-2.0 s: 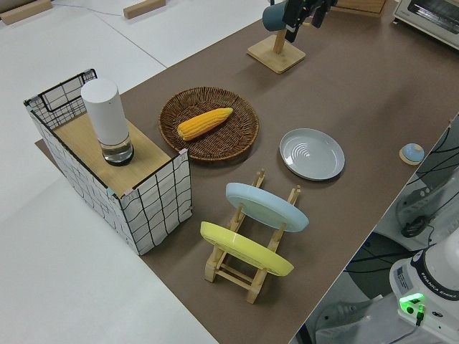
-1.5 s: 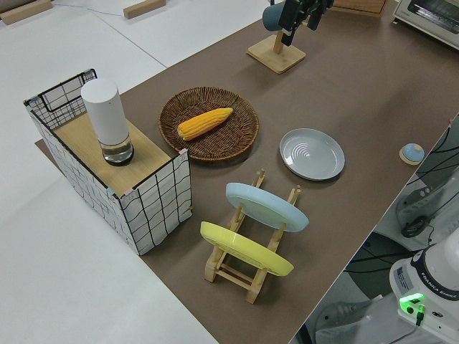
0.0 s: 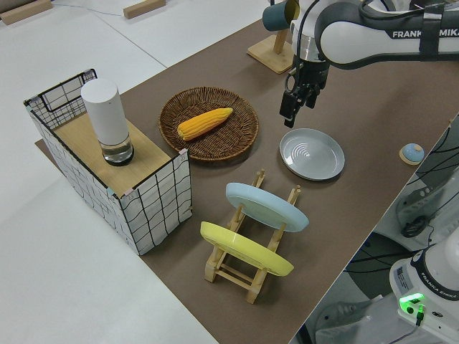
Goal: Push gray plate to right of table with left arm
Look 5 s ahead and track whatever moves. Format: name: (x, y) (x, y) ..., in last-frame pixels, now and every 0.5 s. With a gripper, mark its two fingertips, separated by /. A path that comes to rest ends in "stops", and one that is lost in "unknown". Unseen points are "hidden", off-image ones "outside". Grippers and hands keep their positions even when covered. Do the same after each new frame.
gray plate: (312, 154) (312, 154) (312, 154) (312, 154) (312, 154) (312, 153) (313, 153) (314, 151) (323, 141) (336, 131) (349, 121)
black robot gripper: (289, 127)/(311, 107) (287, 153)/(305, 134) (288, 166)/(301, 151) (290, 176)/(299, 165) (292, 186)/(297, 179) (295, 183)/(298, 178) (298, 178)/(301, 174) (301, 173)/(304, 169) (313, 162)/(315, 159) (328, 152)/(331, 149) (343, 142)/(346, 139)

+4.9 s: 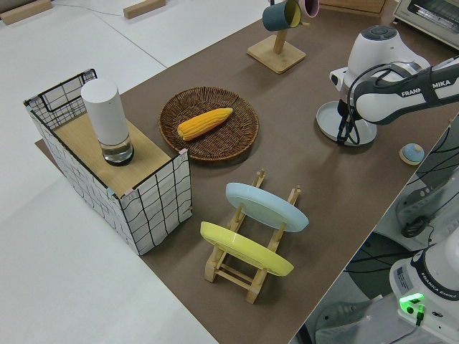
gray plate: (346, 123) (357, 116) (367, 108) (375, 101) (380, 94) (381, 89) (381, 84) stops
black robot gripper: (340, 144)/(343, 141) (353, 137)/(355, 134) (365, 130)/(368, 127) (375, 123)/(378, 120) (381, 116)/(384, 113) (382, 110)/(384, 108) (381, 106)/(383, 103) (368, 104)/(370, 101) (347, 103)/(350, 100) (326, 99)/(329, 97) (307, 84)/(310, 82)

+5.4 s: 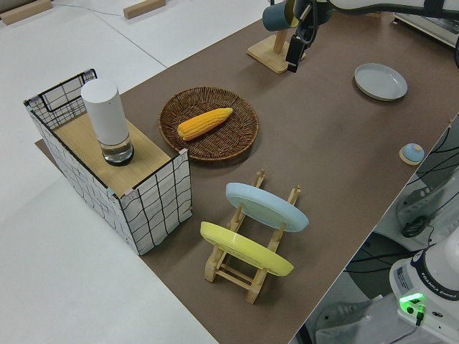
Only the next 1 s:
black robot gripper: (291, 72)/(294, 70) (290, 62)/(293, 60) (288, 53)/(291, 50)

